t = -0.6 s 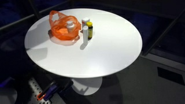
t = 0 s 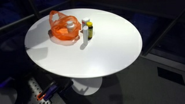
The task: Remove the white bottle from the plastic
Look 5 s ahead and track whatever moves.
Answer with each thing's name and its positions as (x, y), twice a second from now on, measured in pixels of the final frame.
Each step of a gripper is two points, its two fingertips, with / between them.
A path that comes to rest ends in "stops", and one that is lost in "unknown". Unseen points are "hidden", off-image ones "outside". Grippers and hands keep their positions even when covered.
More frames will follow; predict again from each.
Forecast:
white pill bottle: (70, 28) (70, 28) (70, 28) (70, 28) (70, 28) (70, 28) (70, 28) (71, 27) (71, 20) (72, 10) (77, 4)
gripper: outside outside (67, 4)/outside (72, 15)/(62, 11) (72, 18)/(64, 15) (73, 21)/(64, 17) (74, 24)/(66, 21) (73, 25)/(68, 23) (74, 18)/(70, 17) (72, 4)/(67, 2) outside

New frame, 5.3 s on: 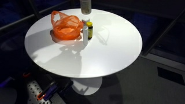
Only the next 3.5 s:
white pill bottle: (86, 4) (96, 14) (100, 26) (102, 34) (101, 39) stops
gripper: outside (99, 8)/(94, 5) (103, 21)/(99, 18) (105, 30)/(101, 27) (104, 35)/(100, 32) (105, 35)/(98, 30) (103, 23)/(93, 18) (87, 6)/(77, 2)

